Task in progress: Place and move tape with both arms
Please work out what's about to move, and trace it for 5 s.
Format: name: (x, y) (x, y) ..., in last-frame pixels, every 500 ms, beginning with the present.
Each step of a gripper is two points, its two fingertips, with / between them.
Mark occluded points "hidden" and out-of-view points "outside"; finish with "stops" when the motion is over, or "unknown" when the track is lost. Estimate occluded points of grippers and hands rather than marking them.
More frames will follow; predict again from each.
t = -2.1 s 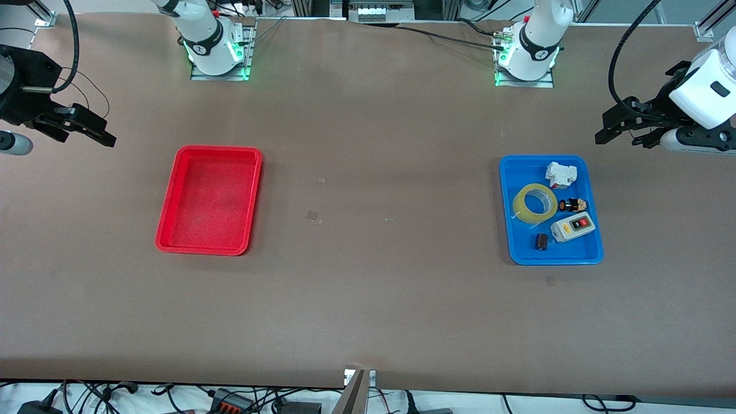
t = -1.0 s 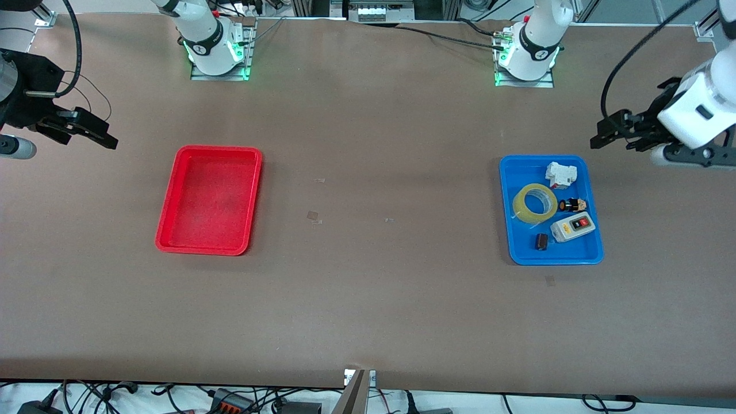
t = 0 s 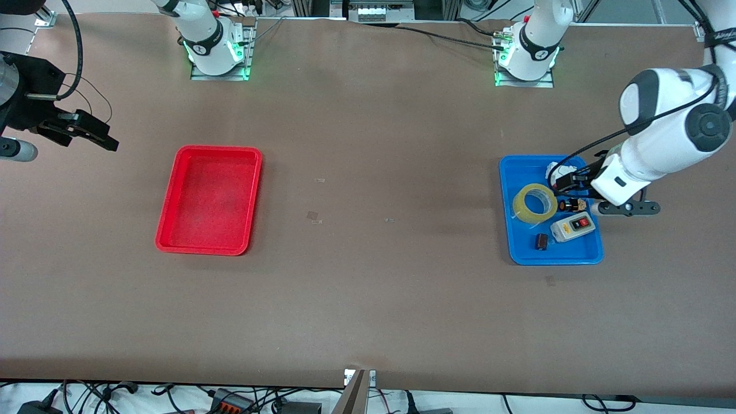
yellow tape roll: (535, 204) (535, 204) (535, 204) (535, 204) (535, 203) (536, 203) (535, 196) (482, 185) (403, 180) (367, 182) (356, 188)
robot's left gripper: (558, 192)/(593, 192) (547, 194)/(579, 193) (535, 199)/(565, 198) (531, 197)/(560, 196) (531, 197)/(556, 196) (540, 200)/(548, 200) (562, 198)/(570, 198) (496, 183)/(505, 182) (406, 178)/(415, 177) (367, 185)/(374, 184) (354, 190)/(375, 186)

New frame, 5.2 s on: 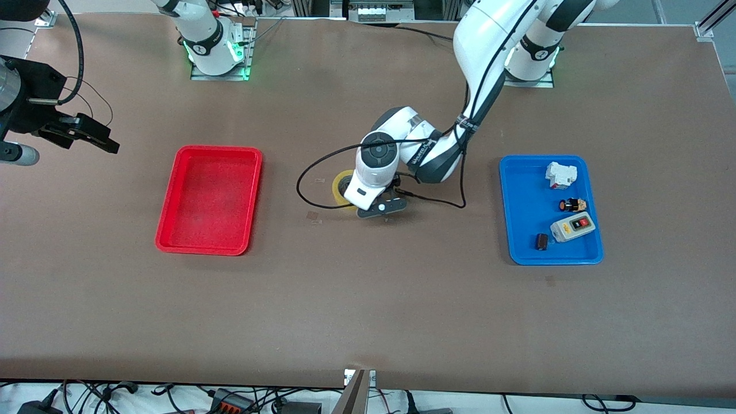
yellow tape roll: (352, 190) (352, 190) (352, 190) (352, 190) (352, 190) (348, 190) (327, 192) (306, 193) (284, 194) (259, 195) (233, 195)
robot's left gripper: (356, 194)/(384, 188) (402, 199)/(434, 192) (485, 189)/(522, 187) (564, 170)/(606, 170) (613, 162)/(658, 161) (612, 151)/(657, 150) (616, 145)/(661, 144) (619, 141)/(665, 141) (620, 140)/(667, 140) (628, 138)/(677, 138) (629, 136)/(677, 136)
robot's right gripper: (65, 141)/(110, 147) (102, 158)/(145, 160) (204, 184)/(242, 184) (279, 195)/(312, 196) (325, 192)/(354, 193) (323, 192)/(352, 193) (333, 191)/(342, 191) (325, 192)/(332, 192) (247, 192)/(255, 192) (190, 181)/(197, 180) (189, 193)/(196, 192)

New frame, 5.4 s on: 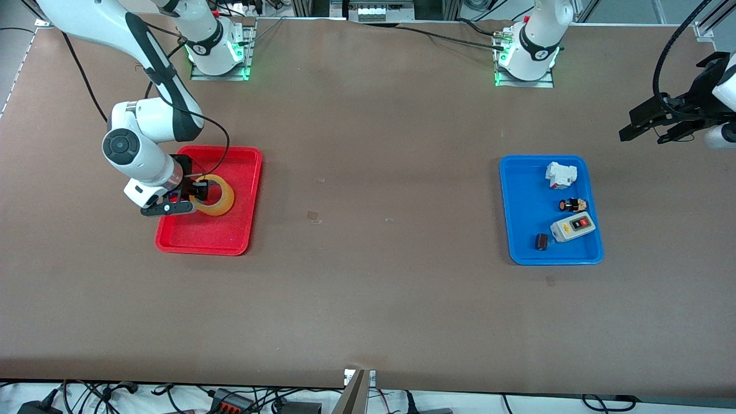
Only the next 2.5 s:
robot's left gripper: (628, 133)/(676, 133) (640, 133)/(691, 133) (645, 133)/(698, 135) (643, 133)/(696, 135) (646, 137)/(699, 139) (650, 139)/(703, 141)
robot's right gripper: (193, 198)/(199, 198) (172, 205)/(203, 203) (126, 204)/(164, 203) (82, 180)/(126, 183) (62, 128)/(109, 134) (72, 127)/(119, 132)

